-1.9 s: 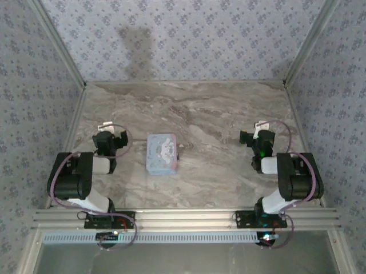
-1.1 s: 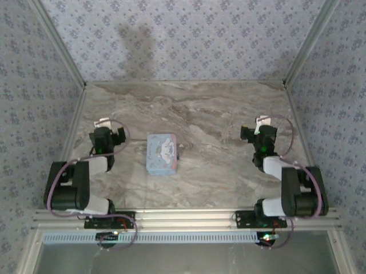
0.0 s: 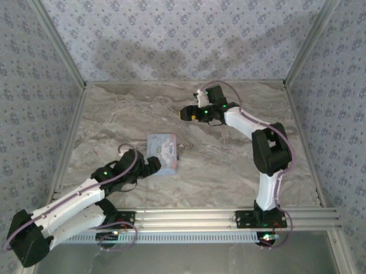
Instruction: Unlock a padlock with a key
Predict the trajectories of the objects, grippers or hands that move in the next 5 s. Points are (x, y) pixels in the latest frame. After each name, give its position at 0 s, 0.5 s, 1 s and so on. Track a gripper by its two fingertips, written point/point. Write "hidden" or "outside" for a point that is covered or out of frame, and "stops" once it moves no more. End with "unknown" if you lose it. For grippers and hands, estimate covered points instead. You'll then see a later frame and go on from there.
light blue cartoon tin box: (162, 154) (162, 154) (165, 151) (176, 148) (183, 139) stops
small silver key: (240, 141) (240, 141) (240, 141) (240, 141) (240, 141) (240, 141) (240, 141) (240, 141) (240, 141) (240, 141) (228, 138)
robot's left gripper: (141, 168)/(157, 160) (156, 173)/(171, 166) (154, 163)/(168, 155) (156, 149)/(169, 143) (166, 132)/(179, 127) (166, 131)/(179, 125) (156, 130)/(170, 124) (166, 142)/(180, 138) (169, 144)/(183, 140) stops
robot's right gripper: (179, 115)/(190, 115) (162, 123)/(170, 123) (163, 131)/(169, 130) (183, 137)/(189, 137) (194, 135)/(200, 135) (197, 132)/(206, 133) (231, 127)/(239, 130) (238, 140)/(244, 141) (237, 136)/(243, 138) (240, 137)/(241, 137) (237, 133)/(238, 133)

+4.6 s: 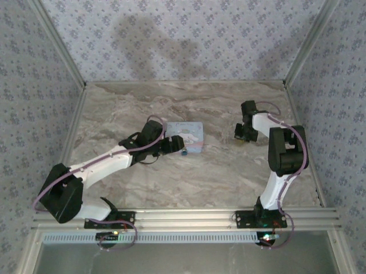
small silver key: (240, 141) (225, 137) (210, 133) (197, 130) (196, 129) (194, 129) (193, 128) (193, 127) (194, 126) (195, 125) (192, 123)
robot's left gripper: (169, 145)/(183, 140) (168, 145)/(182, 140) (164, 114)/(174, 109) (180, 110)/(185, 108) (193, 112)/(195, 113) (196, 116)/(197, 116) (196, 117)/(197, 117) (195, 117)/(195, 118) (194, 115)/(194, 115) (195, 112)/(195, 112) (193, 110)/(194, 110)
robot's right gripper: (240, 137)/(241, 137) (235, 127)/(236, 127) (209, 114)/(210, 114) (195, 125)/(196, 125) (194, 126)/(194, 126) (194, 127)/(194, 126) (194, 126)/(195, 126) (198, 124)/(201, 120) (199, 126)/(202, 121) (195, 123)/(197, 120) (193, 121)/(193, 121)

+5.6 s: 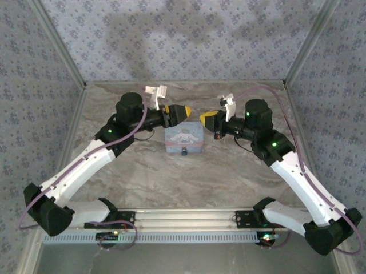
robot's left gripper: (182, 107)/(190, 107) (183, 110)/(193, 107) (187, 108)/(195, 105) (192, 105)/(195, 104) (193, 104)/(193, 104) (195, 106)/(195, 106) (198, 104)/(198, 104) (199, 106)/(199, 106) (196, 105)/(200, 105) (190, 106)/(197, 104) (192, 107)/(196, 105)
robot's right gripper: (200, 115)/(201, 115) (202, 110)/(202, 110) (197, 112)/(197, 111) (195, 112)/(195, 112) (193, 115)/(200, 110) (209, 112)/(213, 110) (201, 114)/(203, 112) (199, 115)/(200, 114) (198, 116)/(199, 116) (195, 119)/(196, 119) (196, 114)/(197, 114)

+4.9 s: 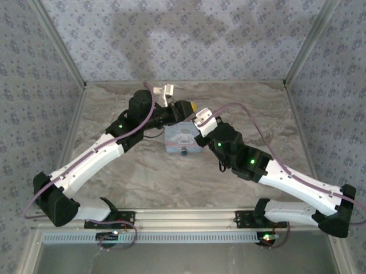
small silver key: (194, 114) (193, 112) (193, 112) (195, 113) (196, 113) (197, 115) (198, 117) (198, 117) (204, 115) (210, 119) hidden
robot's left gripper: (191, 107)/(196, 104) (193, 106)/(195, 105) (193, 104)/(193, 104) (192, 103)/(192, 103) (197, 104)/(197, 104) (200, 105)/(200, 105) (199, 105)/(200, 105) (195, 103)/(199, 102) (186, 107)/(193, 105) (171, 147)/(187, 145) (175, 155)/(192, 157)
robot's right gripper: (196, 115)/(196, 115) (195, 114)/(195, 113) (192, 116)/(199, 112) (218, 105)/(225, 102) (203, 112)/(207, 110) (200, 115)/(201, 112) (199, 115)/(199, 115) (199, 119)/(200, 118) (204, 115)/(204, 115) (210, 117)/(211, 117) (205, 108)/(205, 108)

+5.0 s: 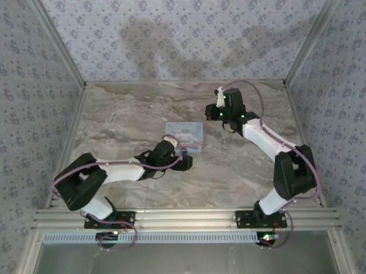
light blue cartoon tin box: (184, 137) (185, 136) (187, 134) (188, 132) (189, 131) (189, 131) (189, 130) (190, 129) stops
small blue padlock: (184, 152) (185, 152) (187, 149) (189, 146) (189, 146) (188, 146) (190, 145) (191, 144) (192, 143) stops
robot's left gripper: (175, 155)/(192, 157) (180, 151)/(196, 157) (188, 149)/(202, 155) (188, 145)/(200, 149) (188, 145)/(199, 149) (182, 145)/(198, 151) (187, 143)/(203, 150) (193, 143)/(205, 149) (190, 141)/(205, 147) (195, 142)/(206, 147) (190, 138)/(200, 141)
robot's right gripper: (205, 108)/(205, 108) (200, 107)/(201, 107) (198, 112)/(198, 112) (198, 112)/(199, 112) (198, 112)/(198, 112) (197, 114)/(197, 114) stops

